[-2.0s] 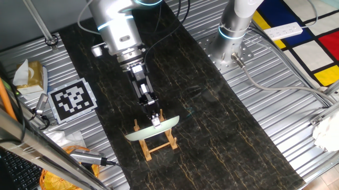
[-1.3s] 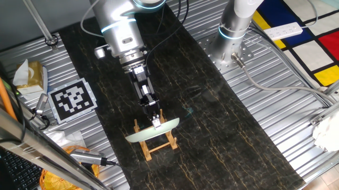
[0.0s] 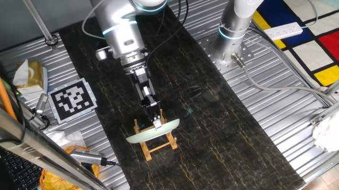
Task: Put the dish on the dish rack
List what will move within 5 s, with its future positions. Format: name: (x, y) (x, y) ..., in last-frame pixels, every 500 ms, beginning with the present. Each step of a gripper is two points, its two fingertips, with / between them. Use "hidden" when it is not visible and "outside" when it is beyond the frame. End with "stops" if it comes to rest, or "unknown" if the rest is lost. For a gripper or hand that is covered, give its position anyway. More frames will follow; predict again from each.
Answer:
gripper: (159, 128)/(159, 128) (160, 129)/(159, 129) (159, 127)/(159, 127) (158, 126)/(157, 126) (157, 124)/(157, 124) (157, 123)/(157, 123) stops

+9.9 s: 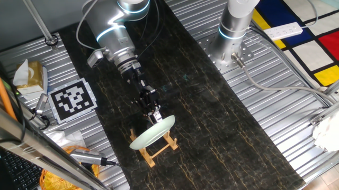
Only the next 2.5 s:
gripper: (160, 121)/(157, 122) (159, 120)/(156, 121) (158, 117)/(154, 117) (156, 113)/(153, 112) (155, 105)/(155, 105) (155, 96)/(155, 96)

